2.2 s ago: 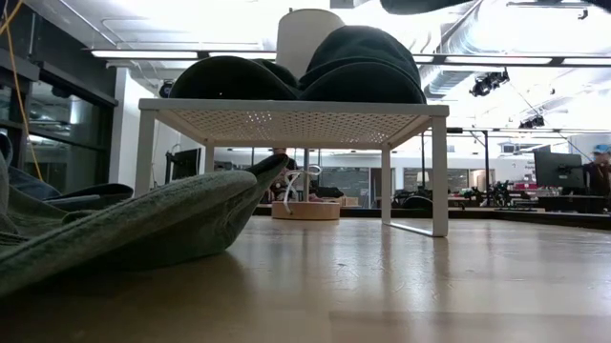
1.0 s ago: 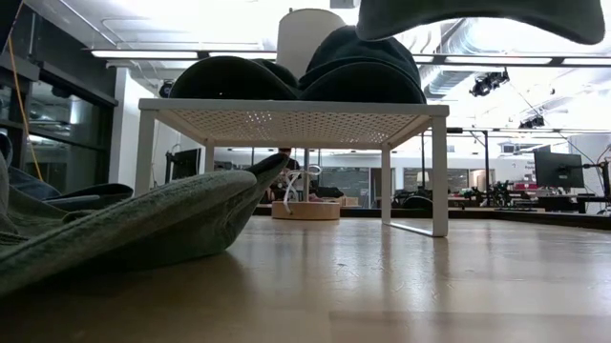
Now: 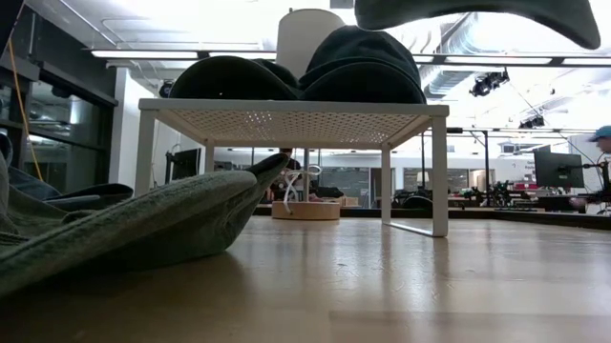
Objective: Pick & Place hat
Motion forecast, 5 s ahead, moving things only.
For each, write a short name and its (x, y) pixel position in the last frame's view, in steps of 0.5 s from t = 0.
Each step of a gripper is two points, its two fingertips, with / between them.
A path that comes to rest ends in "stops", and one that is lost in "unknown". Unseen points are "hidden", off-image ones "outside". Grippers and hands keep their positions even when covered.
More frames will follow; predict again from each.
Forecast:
dark green baseball cap: (477, 9) (473, 5) (474, 6) (449, 21) (378, 22) (316, 22) (320, 35) (323, 37) (325, 38) (328, 40) (329, 42)

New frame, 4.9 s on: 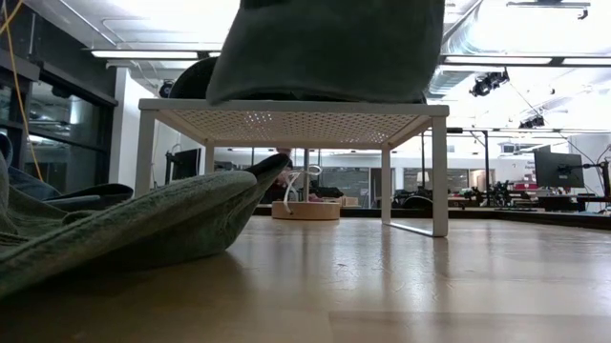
dark green baseball cap: (329, 42) hidden hidden (267, 2) (242, 10) (232, 18) (241, 26) (243, 38) (246, 46) (243, 59) (244, 62)
robot's left gripper: outside outside outside outside outside outside outside outside outside (260, 31)/(261, 26) (259, 36)/(260, 30)

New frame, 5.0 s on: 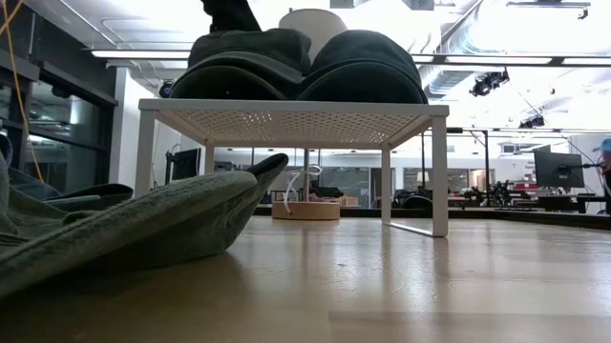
olive green baseball cap: (124, 227) (124, 227) (124, 227) (124, 227) (124, 227) (124, 227) (124, 227) (124, 227) (124, 227) (124, 227) (141, 198)
robot's left gripper: (259, 36)/(260, 30) (259, 34)/(262, 16) outside outside outside outside outside outside outside outside outside

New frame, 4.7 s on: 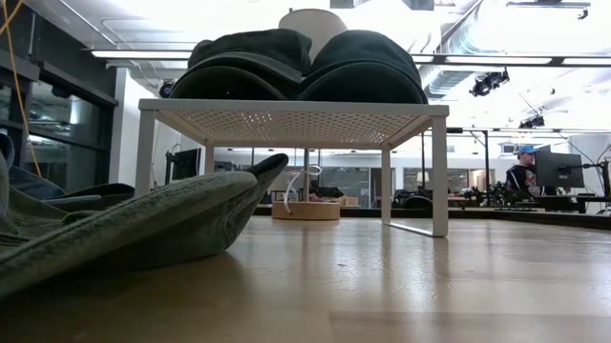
olive green baseball cap: (124, 227) (153, 179) hidden hidden hidden hidden hidden hidden hidden hidden hidden

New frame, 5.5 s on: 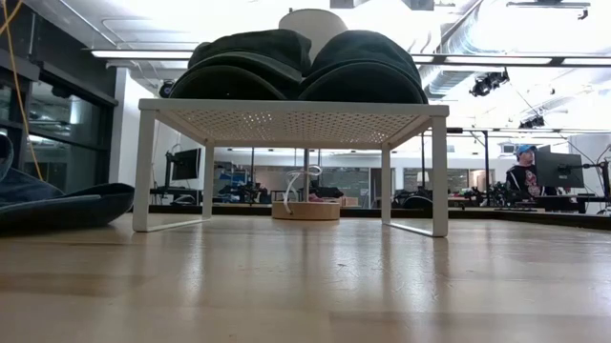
olive green baseball cap: hidden hidden (537, 51) (496, 15) (496, 51) (496, 48) (490, 42) (485, 37) hidden hidden hidden

